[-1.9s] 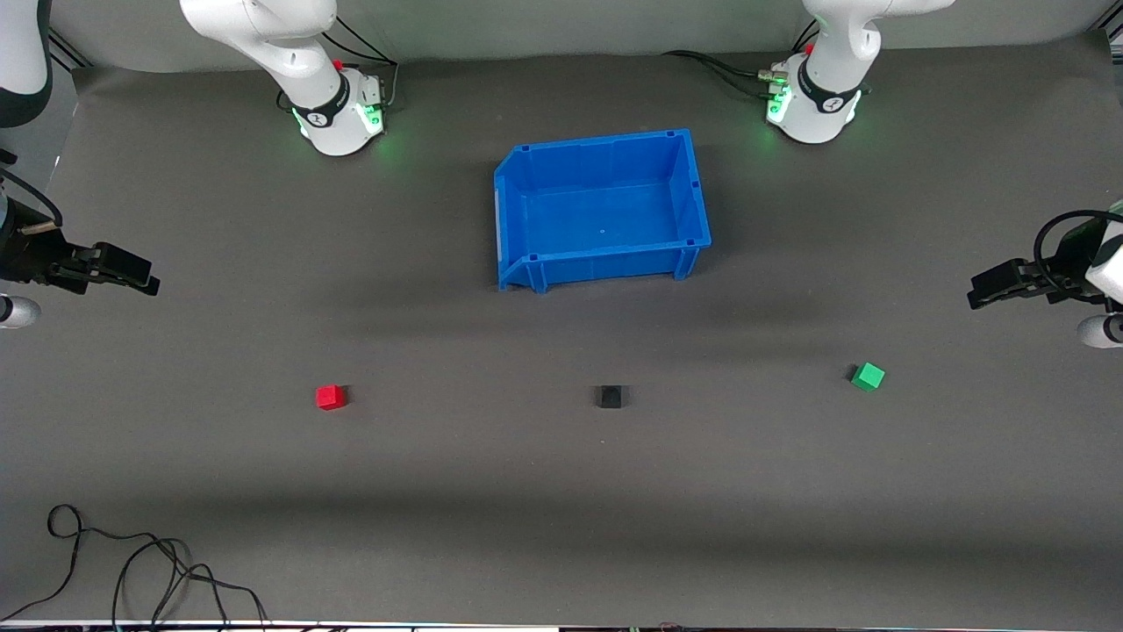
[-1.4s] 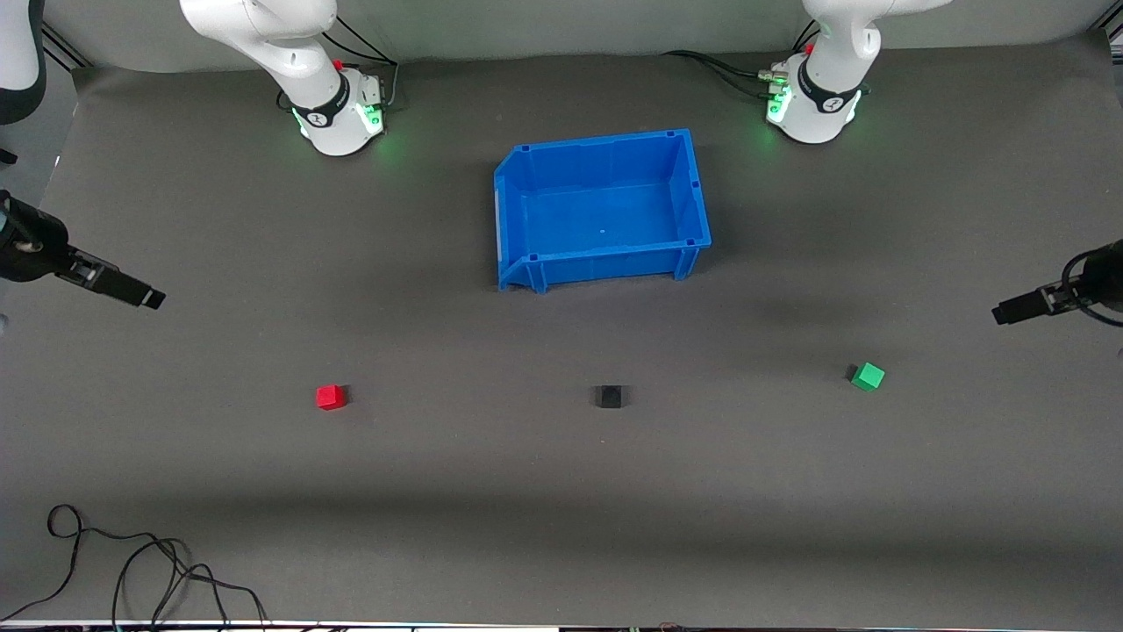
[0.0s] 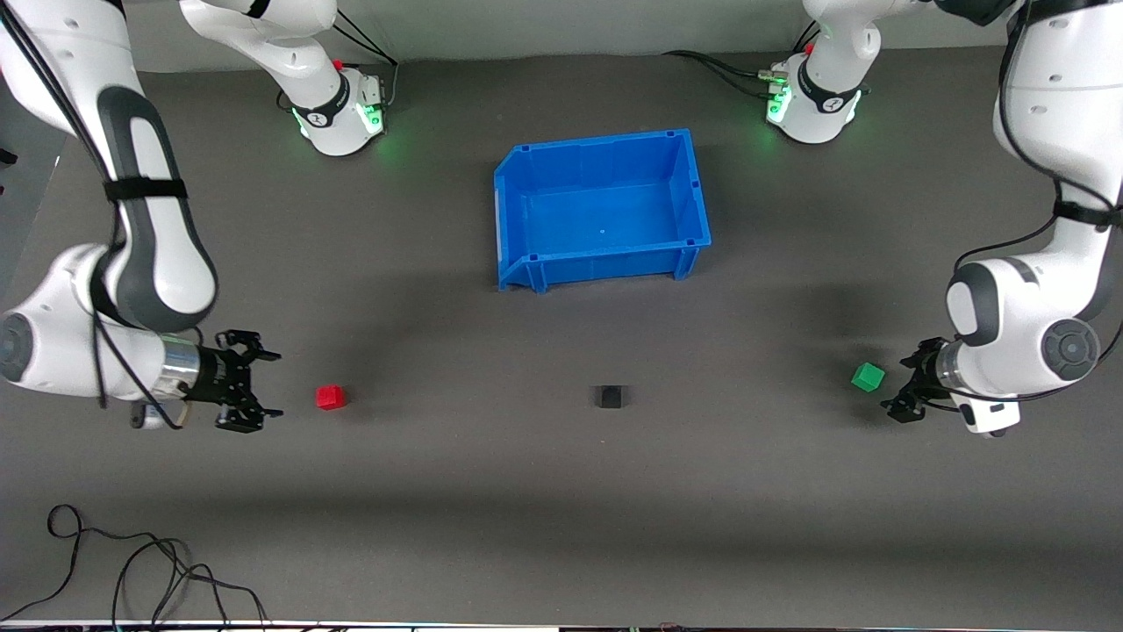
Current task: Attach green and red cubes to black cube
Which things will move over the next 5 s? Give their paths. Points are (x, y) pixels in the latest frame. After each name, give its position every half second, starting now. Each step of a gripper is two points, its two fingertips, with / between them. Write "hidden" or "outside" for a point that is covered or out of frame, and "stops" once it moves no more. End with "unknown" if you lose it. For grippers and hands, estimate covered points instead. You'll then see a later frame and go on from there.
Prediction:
red cube: (330, 397) (330, 397) (330, 397) (330, 397) (329, 400) (360, 403) (465, 392) (548, 380) (568, 381) (575, 383) (583, 392)
green cube: (867, 376) (867, 376) (866, 375) (862, 374) (859, 385) (839, 401) (782, 411) (715, 416) (674, 411) (647, 397) (640, 401)
robot's left gripper: (885, 405)/(903, 367) (873, 403)/(888, 370) (873, 395)/(881, 378) (864, 392)/(872, 376) (867, 397)/(875, 381) (849, 417)/(851, 398) (791, 426)/(791, 406) (726, 427)/(725, 408) (684, 422)/(681, 403) (657, 406)/(655, 388) (649, 409)/(647, 391)
robot's right gripper: (278, 360)/(279, 412) (314, 371)/(313, 417) (324, 373)/(324, 416) (329, 384)/(329, 406) (328, 388)/(328, 406) (349, 394)/(349, 414) (467, 381)/(467, 403) (549, 373)/(549, 394) (568, 373)/(567, 393) (575, 375)/(573, 395) (581, 385)/(579, 404)

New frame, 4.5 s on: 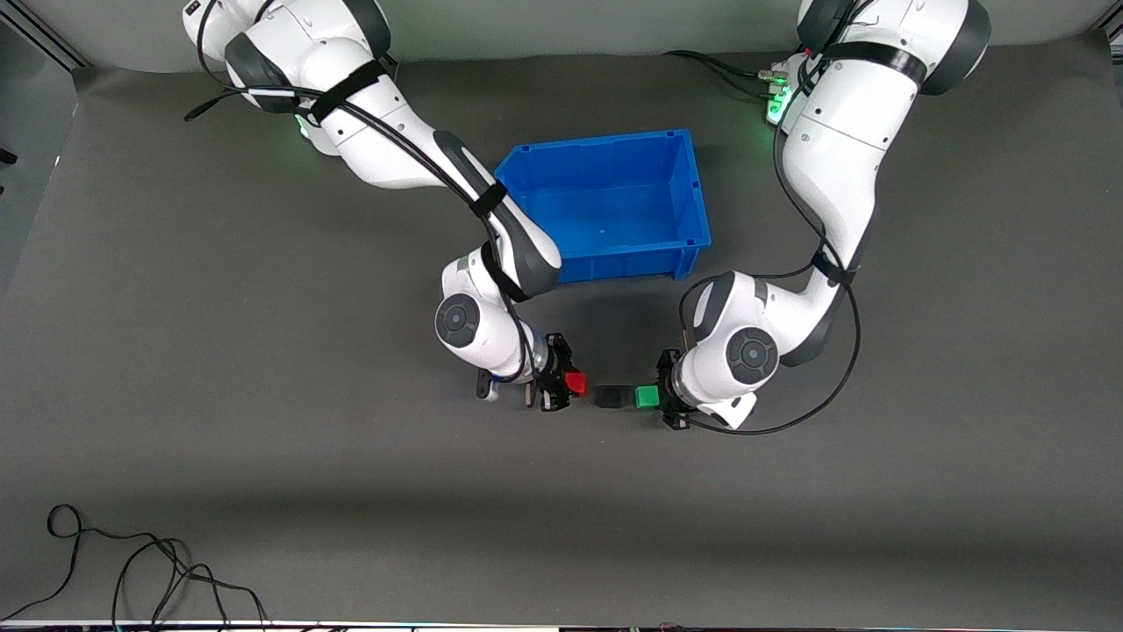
robot's left gripper: (657, 406)/(655, 388) (649, 410)/(646, 392) (644, 411)/(642, 393) (641, 410)/(639, 392) (639, 408)/(637, 390) (638, 408)/(636, 389) (648, 429)/(645, 384) (737, 434)/(742, 380) (851, 419)/(874, 366) (929, 375)/(980, 340) (949, 359)/(1017, 348)
robot's right gripper: (575, 376)/(574, 395) (581, 385)/(580, 404) (585, 389)/(583, 408) (588, 387)/(586, 407) (589, 385)/(587, 412) (582, 385)/(580, 431) (510, 396)/(519, 444) (390, 400)/(421, 439) (262, 377)/(310, 394) (161, 337)/(223, 342) (93, 318)/(159, 318)

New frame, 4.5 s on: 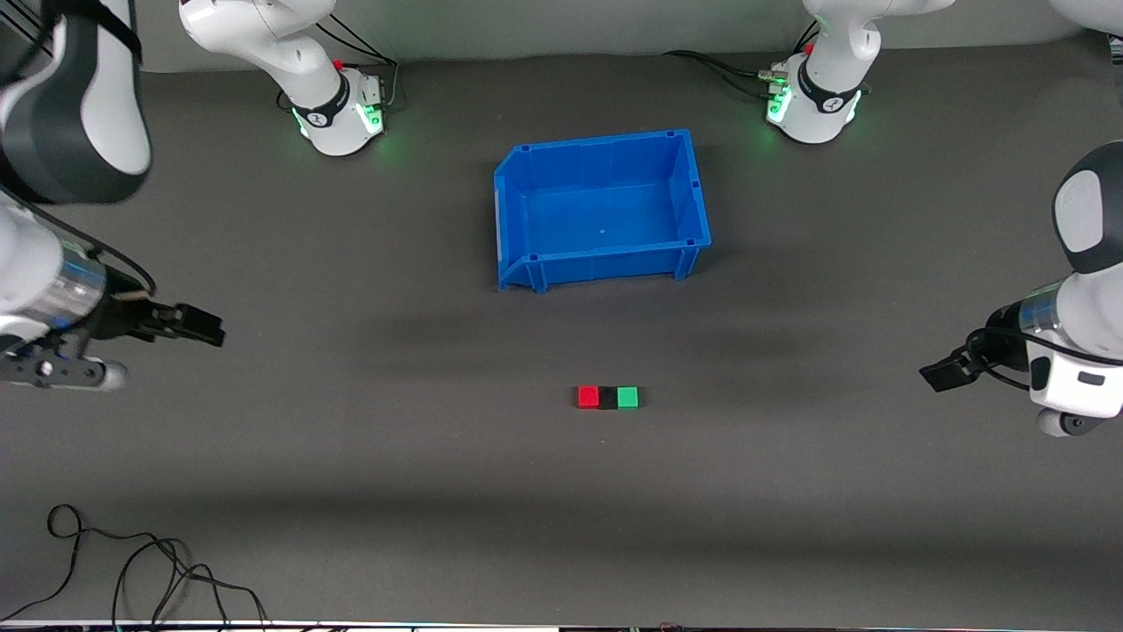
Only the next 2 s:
robot's left gripper: (927, 375)/(979, 341) (951, 359)/(1019, 348) (992, 346)/(1063, 343) (1026, 318)/(1103, 312) (981, 307)/(1058, 306)
robot's right gripper: (158, 336)/(220, 340) (90, 317)/(157, 318) (85, 306)/(152, 304) (89, 297)/(156, 295) (90, 290)/(156, 289)

